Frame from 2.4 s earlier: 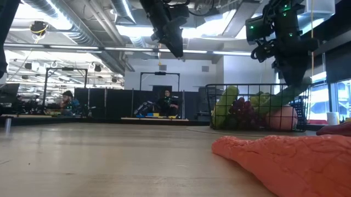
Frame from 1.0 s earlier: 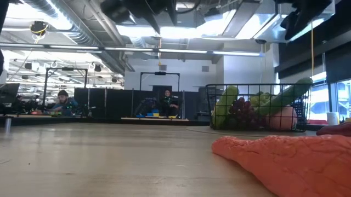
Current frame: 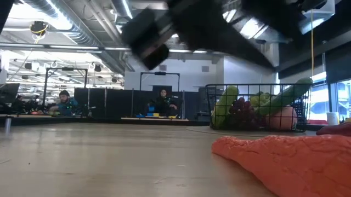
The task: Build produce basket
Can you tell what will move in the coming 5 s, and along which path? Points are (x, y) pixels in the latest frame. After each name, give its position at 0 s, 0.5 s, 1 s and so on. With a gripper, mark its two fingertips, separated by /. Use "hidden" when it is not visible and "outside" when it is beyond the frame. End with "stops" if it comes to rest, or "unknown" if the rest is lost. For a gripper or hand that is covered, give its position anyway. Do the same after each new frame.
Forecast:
orange-red toy drumstick: (299, 163) (299, 163) (299, 163) (299, 163) (300, 163) (306, 163) (307, 162) (301, 140) (250, 55) (213, 49) (211, 58)
robot's left gripper: (281, 54)/(306, 32) (241, 92)/(267, 74) (221, 106)/(246, 92) (215, 121)/(240, 108) (220, 130)/(245, 116) (234, 157)/(260, 142) (231, 162)/(251, 152) (241, 141)/(243, 140) (241, 53)/(242, 53) (215, 37)/(216, 37) (212, 48)/(212, 47)
robot's right gripper: (302, 11)/(287, 25) (305, 7)/(287, 21) (304, 7)/(287, 21) (304, 7)/(287, 21) (304, 7)/(287, 21) (304, 7)/(287, 21) (304, 7)/(287, 21) (304, 7)/(287, 21) (298, 7)/(282, 20) (272, 19)/(264, 28) (261, 23)/(259, 29)

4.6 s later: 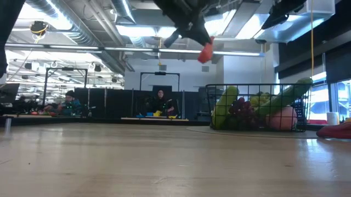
orange-red toy drumstick: (206, 52) (213, 62) (219, 80) (219, 90) (219, 101) (219, 104) stops
robot's left gripper: (212, 41)/(212, 41) (216, 50)/(216, 50) (223, 70)/(223, 70) (223, 78)/(225, 77) (218, 84)/(223, 81) (219, 59)/(223, 57) (203, 34)/(206, 30) (199, 29)/(202, 25) (199, 27)/(202, 23) stops
robot's right gripper: (268, 21)/(262, 28) (262, 24)/(259, 30) (262, 23)/(259, 29) (261, 23)/(259, 29) (261, 23)/(259, 29) (282, 12)/(278, 21) (326, 15)/(317, 32) (335, 59)/(337, 68) (334, 93)/(334, 100) (348, 121)/(348, 126) outside

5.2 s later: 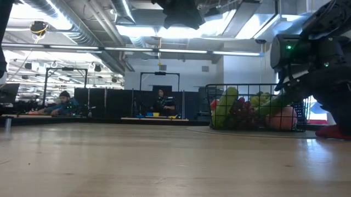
long dark red toy vegetable: (342, 131) (331, 96) (307, 38) (284, 48) (269, 63) (262, 83) (259, 95) (254, 102) stops
robot's right gripper: (347, 133)/(348, 134) (317, 98)/(318, 100) (287, 41)/(288, 44) (263, 45)/(263, 47) (257, 65)/(258, 66) (252, 86)/(252, 87) (251, 98)/(251, 98) (251, 97)/(251, 99) (255, 64)/(256, 67) (283, 22)/(288, 30) outside

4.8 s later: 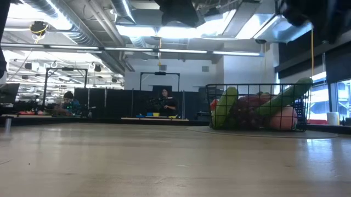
robot's right gripper: (320, 36)/(331, 42) outside (350, 95)/outside outside outside/(350, 105) outside outside outside outside outside outside

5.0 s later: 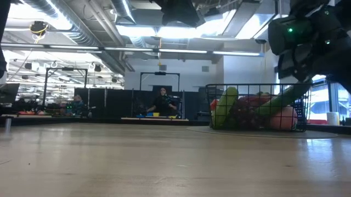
robot's right gripper: outside outside (349, 122)/(347, 123) outside outside outside outside (342, 122)/(348, 123) outside outside outside

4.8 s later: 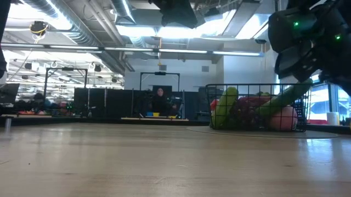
robot's left gripper: (195, 26)/(197, 22) (195, 26)/(197, 22) (196, 22)/(196, 18) (193, 21)/(192, 16) (191, 30)/(191, 26) stops
robot's right gripper: outside outside outside outside outside outside/(345, 110) outside/(350, 110) outside/(345, 110) outside/(348, 110) outside outside

